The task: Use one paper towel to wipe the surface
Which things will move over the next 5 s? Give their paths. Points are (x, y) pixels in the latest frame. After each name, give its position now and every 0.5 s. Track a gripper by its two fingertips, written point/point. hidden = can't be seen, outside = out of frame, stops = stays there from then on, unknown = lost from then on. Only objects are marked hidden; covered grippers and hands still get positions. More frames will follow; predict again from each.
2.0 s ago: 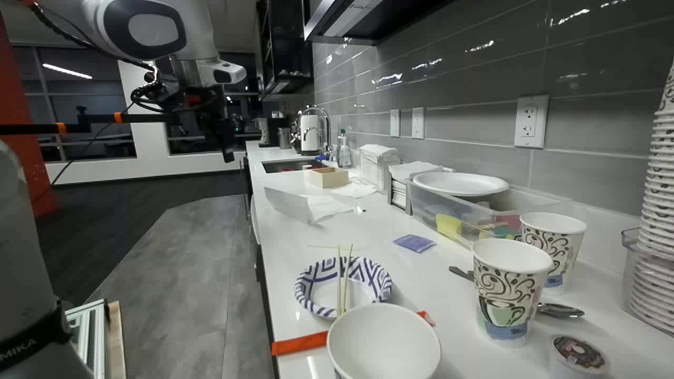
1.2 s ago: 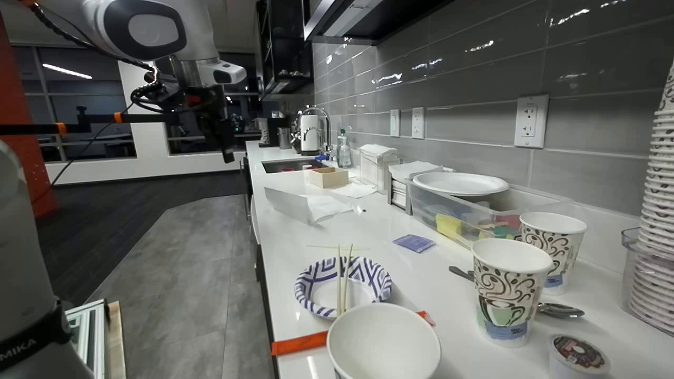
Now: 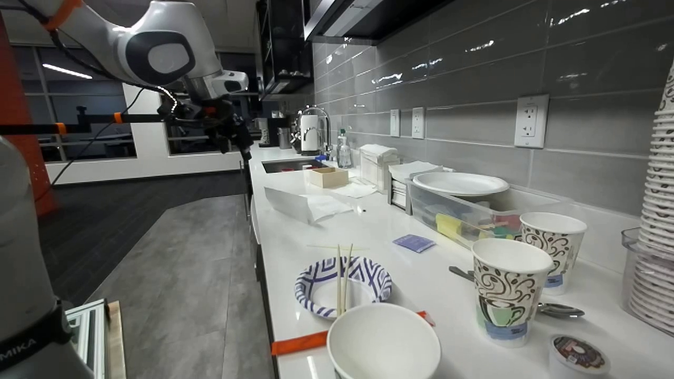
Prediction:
folded white paper towel: (292, 205) (292, 205) (292, 205) (293, 205) (292, 207) (288, 192) (281, 174) (295, 183) (316, 200) (328, 211) (340, 223)
gripper: (249, 159)/(228, 153) (285, 171)/(260, 173) (295, 180)/(269, 186) (296, 190)/(277, 196) (289, 193)/(285, 195) (289, 174)/(288, 174) (276, 151)/(276, 151) (297, 154)/(297, 154) (328, 185)/(327, 185) (330, 194)/(330, 193) (345, 207)/(345, 207)

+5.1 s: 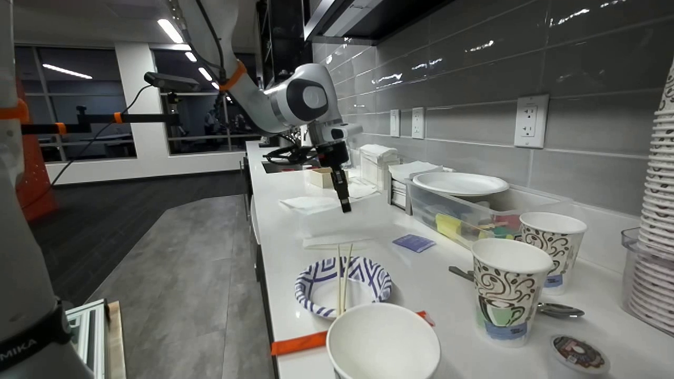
folded white paper towel: (341, 224) (363, 228) (365, 227) (364, 221) (366, 227) (367, 233) (370, 233) (363, 226) (362, 229) (362, 236) (366, 233)
gripper: (348, 210)/(347, 210) (368, 233)/(368, 233) (370, 232)/(370, 232) (369, 226)/(369, 226) (356, 224)/(356, 224) (366, 238)/(366, 238) (375, 240)/(375, 240) (371, 229)/(371, 229) (354, 228)/(354, 228) (365, 242)/(365, 242) (372, 239)/(372, 239)

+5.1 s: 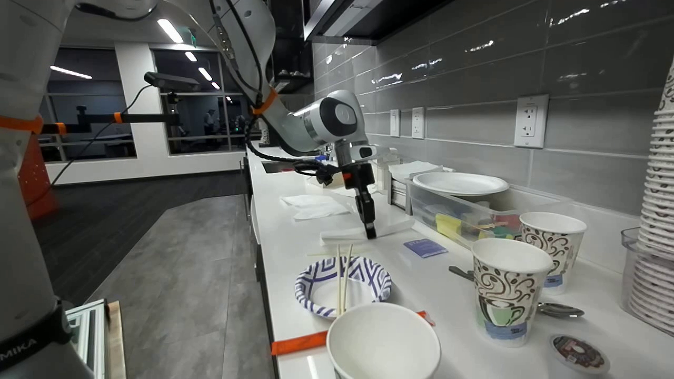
folded white paper towel: (366, 233) (356, 226) (358, 229) (357, 227) (355, 225) (338, 199) (312, 175) (291, 178) (287, 181) (292, 180) (307, 184)
gripper: (372, 237)/(372, 237) (362, 229)/(362, 229) (363, 233)/(363, 233) (371, 237)/(371, 237) (362, 231)/(362, 231) (342, 185)/(342, 185) (312, 161)/(312, 161) (288, 165)/(288, 165) (286, 170)/(286, 170) (290, 170)/(290, 170) (305, 179)/(305, 179)

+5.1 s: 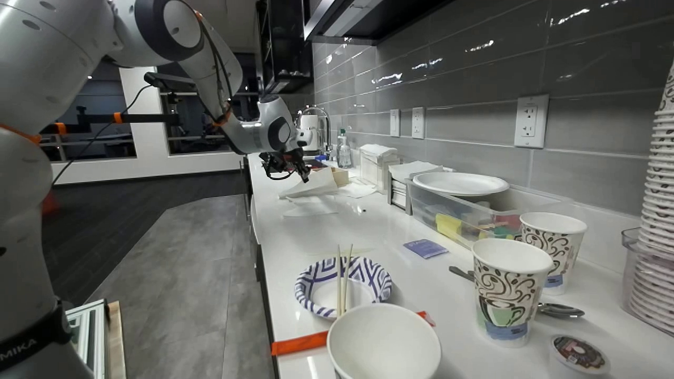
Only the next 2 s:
gripper: (306, 180)/(306, 180) (312, 177)/(307, 173) (312, 157)/(300, 155) (305, 149)/(293, 149) (314, 158)/(298, 155)

